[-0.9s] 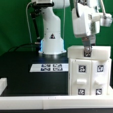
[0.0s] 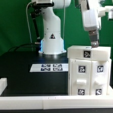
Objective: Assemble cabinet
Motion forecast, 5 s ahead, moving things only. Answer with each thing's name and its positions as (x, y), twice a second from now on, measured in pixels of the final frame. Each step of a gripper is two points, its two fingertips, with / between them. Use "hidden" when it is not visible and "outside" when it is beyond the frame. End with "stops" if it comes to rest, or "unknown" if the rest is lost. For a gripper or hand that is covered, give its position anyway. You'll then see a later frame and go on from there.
gripper: (97, 45)/(96, 47) (89, 44)/(102, 44) (82, 45)/(104, 43) (78, 45)/(105, 41) (76, 46)/(102, 42) (80, 46)/(98, 43) (82, 50)/(92, 46) (83, 49)/(94, 46) (85, 48)/(97, 45) (83, 52)/(97, 48) (84, 52)/(95, 49)

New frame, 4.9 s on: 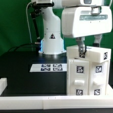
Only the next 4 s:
white cabinet top block: (89, 53) (90, 53) (92, 53) (89, 53) (88, 53) (90, 53) (91, 53) (89, 53) (87, 53)
gripper: (85, 52)/(95, 49) (83, 51)/(96, 49) (82, 50)/(101, 49) (80, 50)/(99, 50) (80, 50)/(97, 51) (84, 49)/(93, 51) (87, 49)/(90, 51) (90, 48)/(88, 51) (93, 46)/(92, 50)

